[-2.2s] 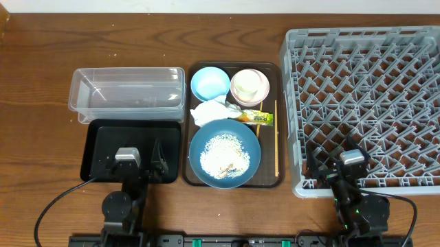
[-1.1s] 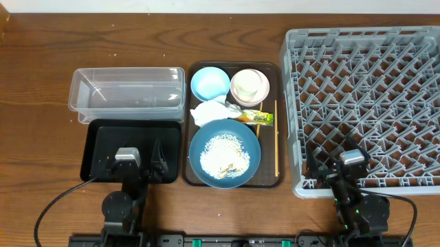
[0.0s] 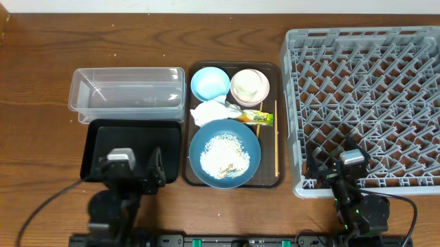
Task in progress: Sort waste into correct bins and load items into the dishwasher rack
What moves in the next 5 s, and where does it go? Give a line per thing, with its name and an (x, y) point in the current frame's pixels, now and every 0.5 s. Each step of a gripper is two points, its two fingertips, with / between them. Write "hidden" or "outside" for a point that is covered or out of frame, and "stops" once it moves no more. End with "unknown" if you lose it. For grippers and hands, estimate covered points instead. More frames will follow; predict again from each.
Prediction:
robot's left gripper: (125, 150)/(156, 149) (131, 135)/(169, 131) (184, 111)/(209, 113) (196, 101)/(225, 108) (198, 113)/(225, 120) (203, 111)/(230, 118) (204, 110)/(231, 116) stops

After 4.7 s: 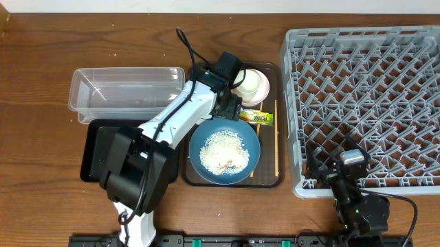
crumpled white napkin: (215, 110) (216, 112) (216, 111) (223, 93) hidden (148, 93) stops
robot's left gripper: (206, 108)/(231, 112) (207, 111)/(230, 116) (219, 110)/(220, 111) (211, 84)/(211, 84) (145, 73)/(146, 73) (138, 84)/(145, 83) (147, 80)/(165, 77) (248, 119)/(265, 127) (267, 126)/(282, 135) (265, 123)/(280, 132) (261, 119)/(275, 128)

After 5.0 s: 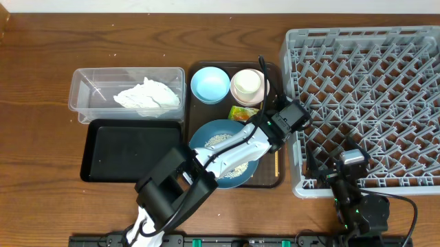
yellow-green snack wrapper: (251, 115) (251, 115) (245, 115) (243, 115) hidden hidden hidden hidden hidden hidden (141, 95)
robot's left gripper: (261, 119)/(275, 128) (259, 120)/(273, 128) (258, 118)/(266, 122) (262, 120)/(262, 120) (265, 113)/(265, 114) (241, 77)/(242, 77) (161, 57)/(162, 57) (143, 77)/(144, 78) (143, 84)/(159, 85) (201, 114)/(217, 116) (244, 165)/(258, 171)

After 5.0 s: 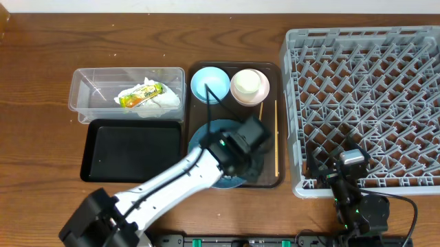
dark blue plate: (223, 154) (223, 154) (223, 154) (223, 153) (223, 152) (222, 151) (220, 154) (212, 148) (192, 137) (169, 132) (146, 127)
rice and food scraps: (223, 156) (223, 156) (223, 156) (223, 156) (223, 155) (221, 154) (218, 156) (206, 151) (184, 141) (162, 141) (139, 141)
robot's left gripper: (244, 165)/(258, 171) (250, 156)/(261, 160) (252, 160)/(262, 164) (255, 161)/(260, 163) (256, 161)/(257, 162) (254, 164)/(254, 165) (259, 170)/(260, 171) (255, 156)/(256, 157) (221, 142)/(221, 142) (170, 125)/(171, 125) (147, 115)/(148, 115)

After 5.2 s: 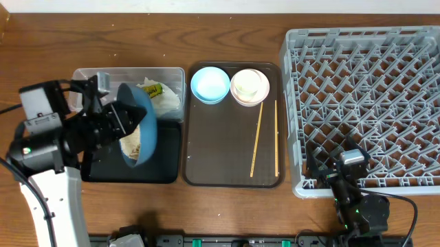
dark blue plate: (137, 125) (131, 121) (125, 121) (120, 123) (120, 123) (120, 123) (129, 125) (164, 133) (199, 141) (218, 146) (217, 148)
rice and food scraps: (131, 141) (125, 141) (122, 148) stops
robot's left gripper: (142, 111)/(143, 111) (134, 110)/(134, 110) (117, 113)/(118, 113) (108, 113)/(108, 112) (107, 111)/(107, 111) (105, 110)/(105, 109) (114, 109)/(114, 109) (169, 119)/(169, 118) (237, 145)/(237, 145) (249, 149)/(250, 150) (246, 148)/(254, 150)

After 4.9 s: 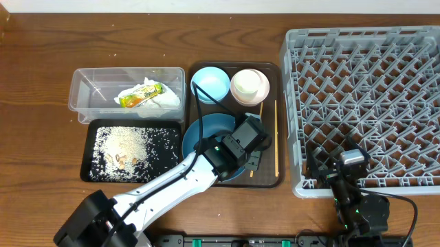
white cup: (247, 84) (247, 84) (247, 84) hidden hidden hidden hidden hidden hidden (296, 42) (289, 57)
robot's left gripper: (246, 148)/(254, 150) (228, 117)/(239, 118) (96, 109)/(124, 94) (83, 116)/(111, 96) stops
robot's right gripper: (307, 145)/(344, 137) (308, 144)/(345, 136) (313, 126)/(352, 118) (246, 83)/(277, 75) (232, 92)/(241, 89) (232, 90)/(240, 87) (237, 87)/(238, 87) (238, 89)/(238, 89) (245, 63)/(245, 63) (297, 46)/(297, 46) (291, 58)/(291, 58)

